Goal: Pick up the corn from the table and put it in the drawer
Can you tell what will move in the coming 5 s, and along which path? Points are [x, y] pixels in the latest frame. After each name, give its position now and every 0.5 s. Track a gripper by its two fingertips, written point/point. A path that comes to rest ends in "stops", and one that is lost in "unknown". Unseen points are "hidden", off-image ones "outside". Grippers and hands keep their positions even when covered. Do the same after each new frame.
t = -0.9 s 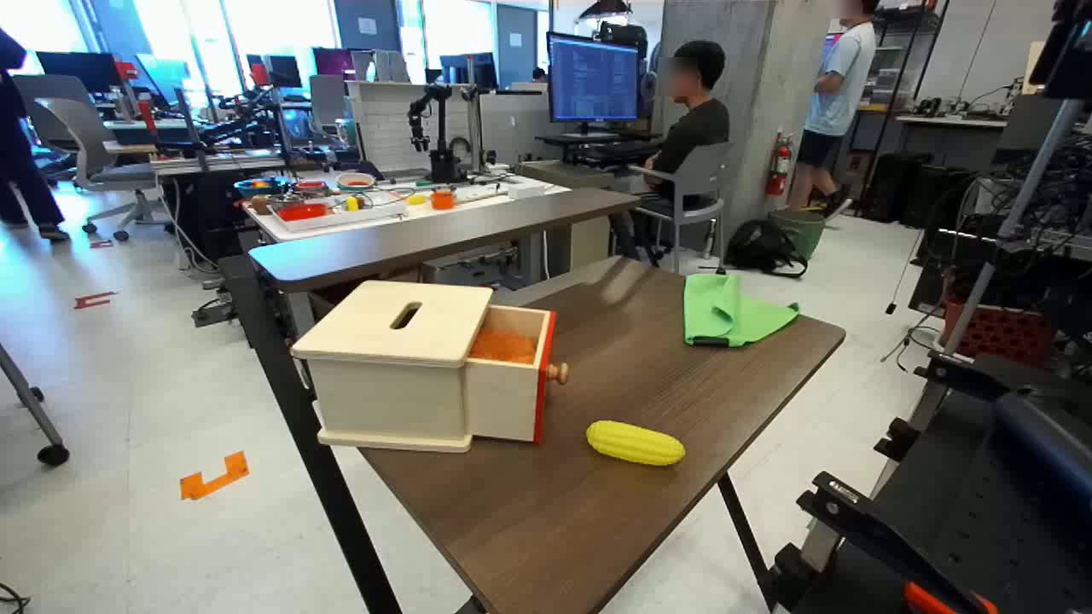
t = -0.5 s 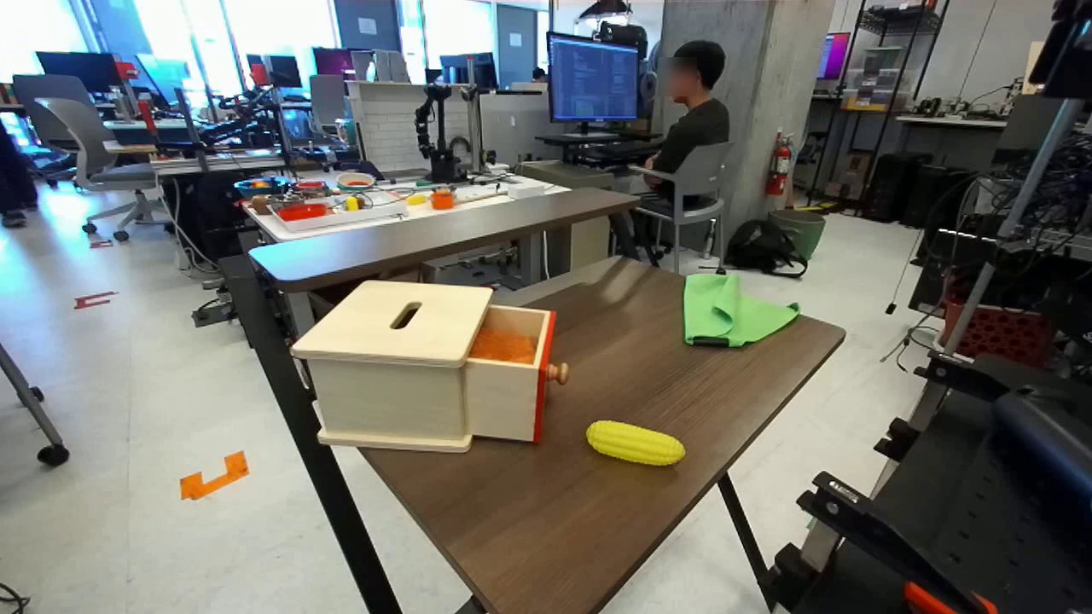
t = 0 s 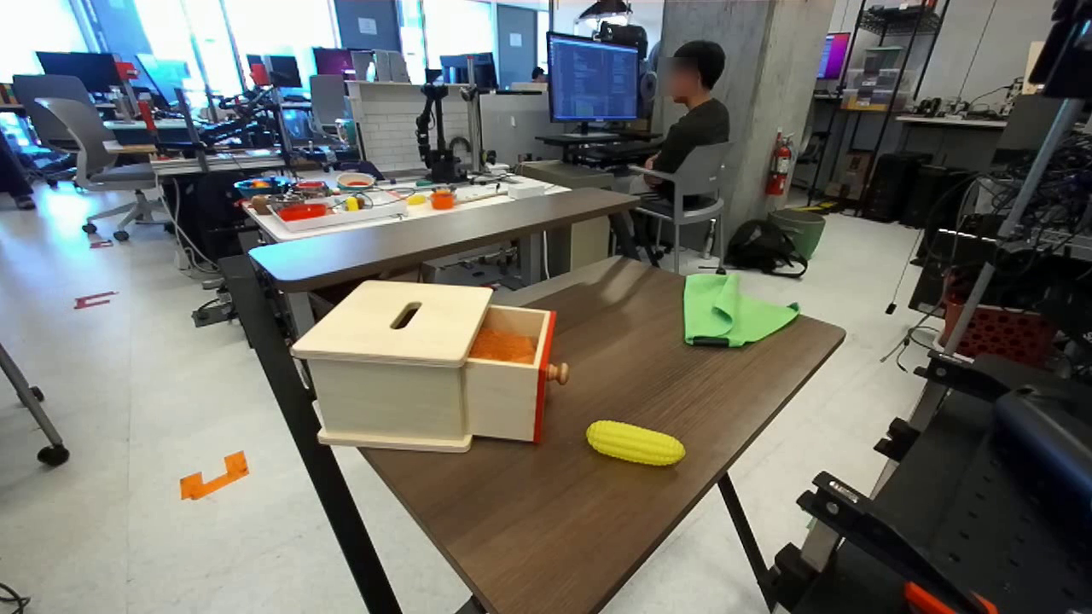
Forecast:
yellow toy corn: [635, 443] [635, 443] [635, 443] [635, 443] [635, 443] [635, 443] [635, 443] [636, 442] [635, 392] [597, 319] [553, 285]
black robot gripper: [1039, 82]/[1034, 78] [1038, 82]/[1032, 78] [935, 123]/[938, 116] [831, 263]/[846, 231] [747, 350]/[763, 303] [667, 430]/[684, 370] [638, 455]/[662, 405] [624, 459]/[644, 425] [618, 401]/[635, 381] [580, 324]/[602, 309] [535, 289]/[563, 280]

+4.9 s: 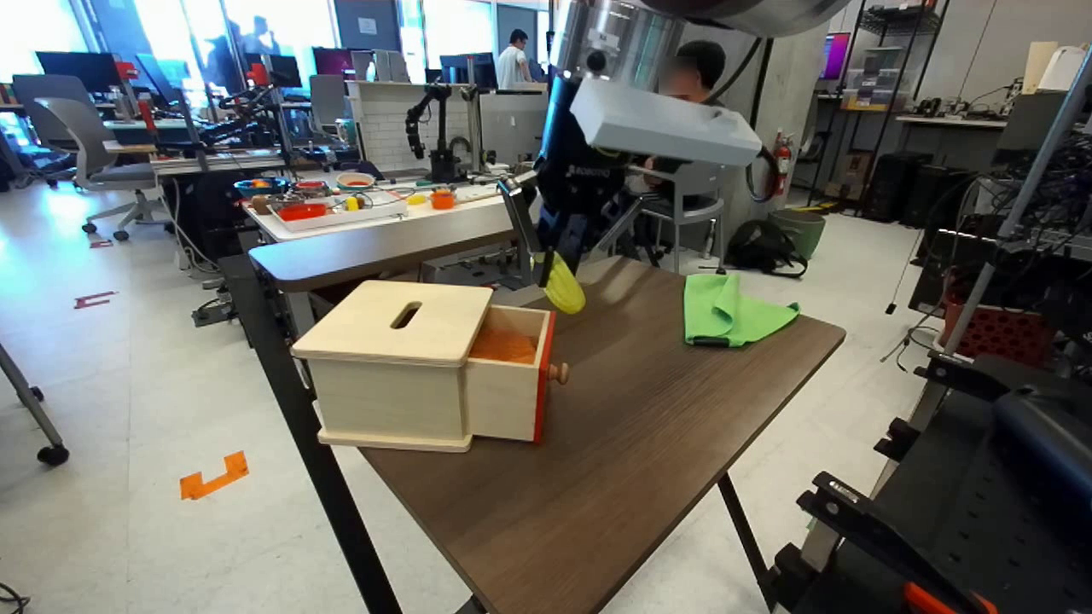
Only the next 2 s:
yellow toy corn: [558, 281] [538, 297] [526, 322] [517, 335] [526, 339]
black robot gripper: [541, 285]/[568, 275] [520, 300]/[549, 295] [507, 322]/[537, 316] [497, 336]/[530, 331] [481, 334]/[549, 334]

